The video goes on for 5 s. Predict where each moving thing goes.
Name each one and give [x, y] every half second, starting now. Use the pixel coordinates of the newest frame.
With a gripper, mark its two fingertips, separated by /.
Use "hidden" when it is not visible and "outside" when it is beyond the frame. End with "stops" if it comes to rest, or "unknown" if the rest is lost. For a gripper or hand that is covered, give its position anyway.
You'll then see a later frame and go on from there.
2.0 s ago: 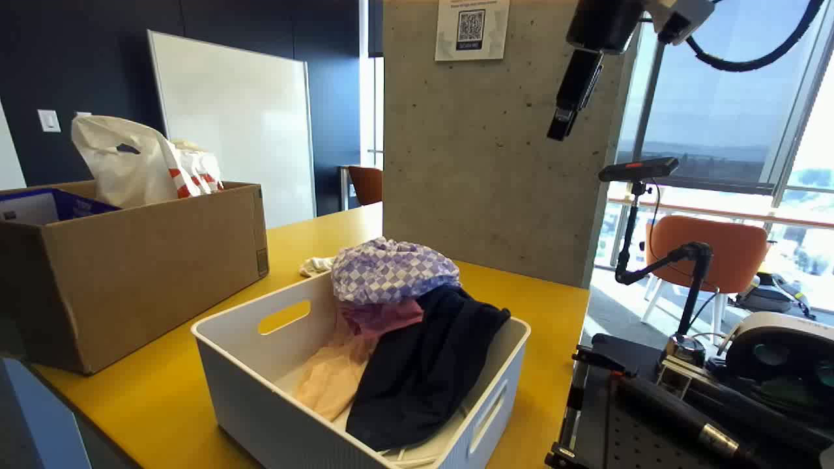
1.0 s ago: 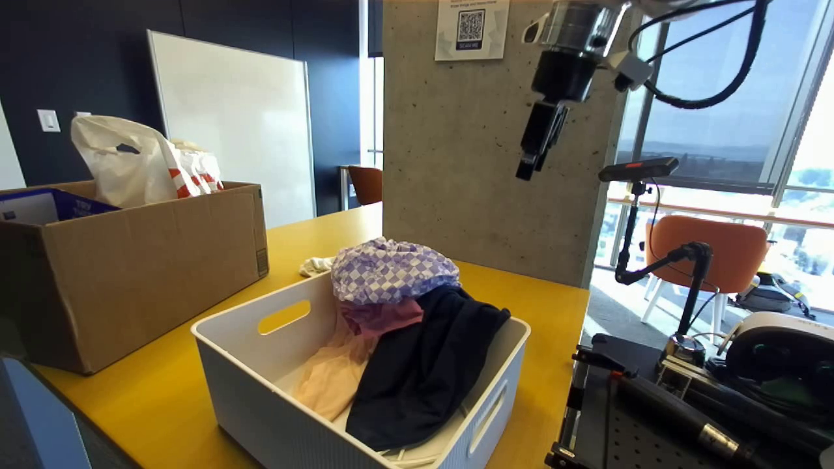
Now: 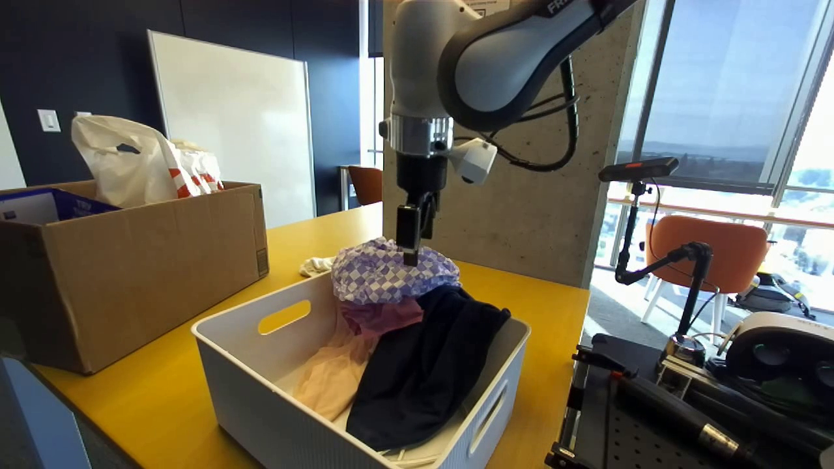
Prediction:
purple checkered cloth: [395, 272] [395, 273] [395, 274] [401, 263] [420, 229] [459, 214] [497, 221] [505, 228] [517, 261] [528, 295] [532, 306]
pink cloth: [382, 310] [382, 309] [382, 308] [384, 294] [391, 252] [424, 227] [461, 228] [467, 232] [476, 257] [486, 281] [489, 289]
peach cloth: [338, 362] [338, 362] [338, 362] [339, 358] [344, 346] [346, 340] stops
gripper: [425, 238]/[411, 263] [407, 258]/[396, 281] [413, 281]/[410, 289] [407, 264]/[406, 265] [415, 193]/[413, 194] [461, 146]/[460, 147] [500, 151]/[499, 152] [488, 114]/[487, 114] [516, 192]/[515, 192] [545, 226]/[541, 227] [538, 217]/[517, 226]

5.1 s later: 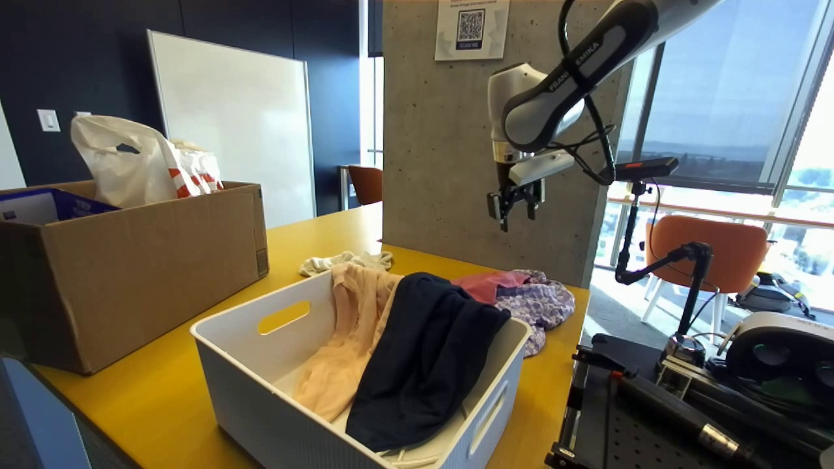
gripper: [530, 219]/[506, 230] [524, 260]/[498, 275] [518, 273]/[493, 288] [501, 281]/[475, 293] [488, 283]/[477, 288] [486, 285]/[484, 286] [499, 278]/[482, 284] [513, 276]/[485, 288] [540, 270]/[515, 285] [539, 250]/[520, 269] [538, 252]/[520, 272]

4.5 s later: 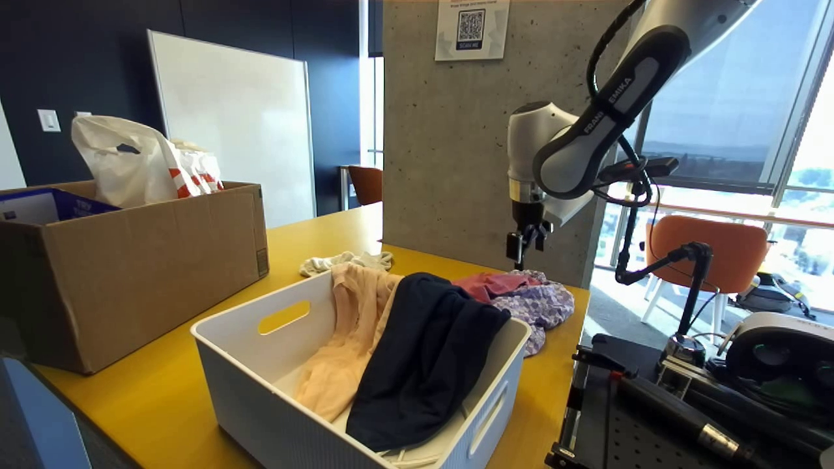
gripper: [539, 250]/[520, 269] [538, 252]/[520, 272] [545, 265]/[529, 291] [541, 263]/[527, 292] [522, 259]/[508, 288] [506, 264]/[492, 292] [506, 273]/[492, 302] [516, 265]/[499, 292] [510, 271]/[489, 296] [503, 280]/[493, 290] [506, 274]/[505, 275]

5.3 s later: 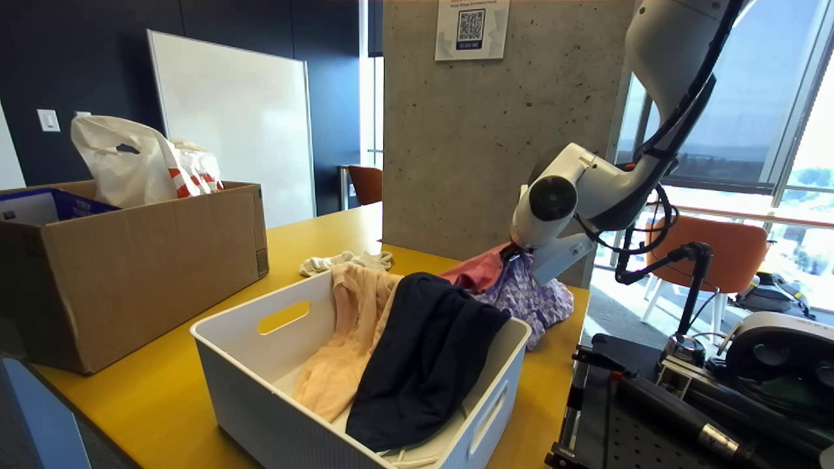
pink cloth: [485, 272] [487, 270] [490, 272] [493, 274] [493, 276] [492, 277] [491, 278] [491, 255] [452, 227] [418, 194] [393, 203]
gripper: [516, 250]/[516, 250] [525, 246]/[525, 246] [531, 249]/[520, 256] [540, 254]/[520, 267] [544, 244]/[516, 262] [530, 247]/[515, 256] [522, 252]/[522, 253] [508, 215]/[508, 215] [462, 156]/[461, 156] [423, 106]/[422, 106] [396, 42]/[395, 42]

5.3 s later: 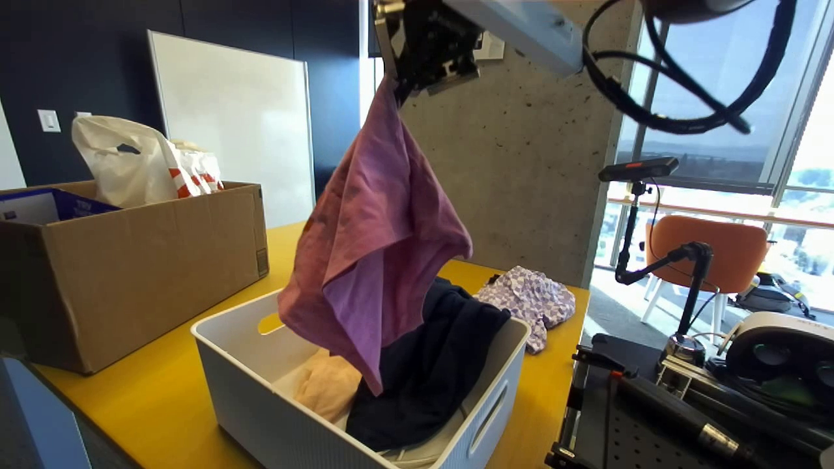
pink cloth: [374, 248] [365, 325] [354, 387] [355, 381] [356, 393] stops
gripper: [390, 100]/[388, 100] [367, 241]/[366, 241] [340, 347]/[339, 347] [380, 302]/[360, 305] [434, 239]/[393, 242] [491, 248]/[451, 260] [477, 265]/[440, 277] [446, 273]/[408, 279] [452, 277]/[413, 280] [458, 259]/[419, 251] [448, 259]/[408, 248]

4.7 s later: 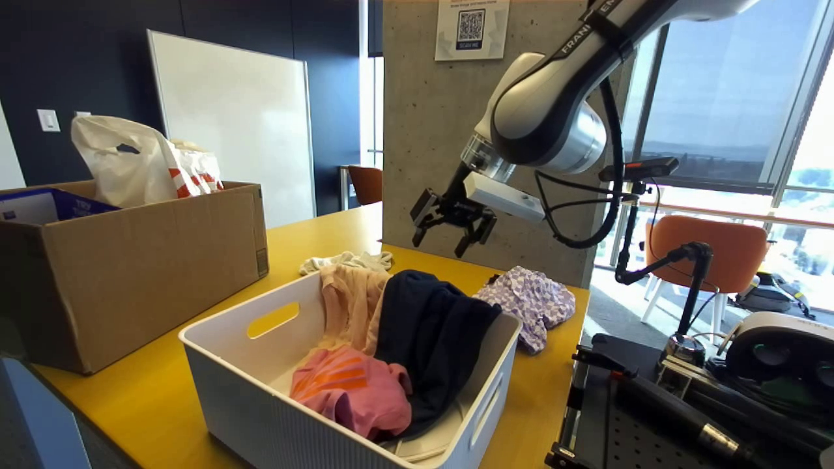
navy cloth: [421, 352] [421, 352] [421, 352] [421, 352] [421, 352] [421, 353] [424, 349] [435, 318] [447, 266] [481, 230] [527, 231]
peach cloth: [344, 331] [344, 331] [344, 331] [344, 331] [344, 331] [344, 331] [345, 330] [350, 326] [353, 323] [368, 317] [369, 317]
gripper: [455, 255]/[416, 246] [445, 269]/[404, 259] [448, 282]/[407, 271] [447, 277]/[407, 266] [441, 290]/[401, 279] [428, 301]/[407, 296] [421, 297]/[420, 297] [441, 247]/[439, 246] [466, 173]/[464, 172] [504, 141]/[502, 140] [552, 151]/[551, 150]

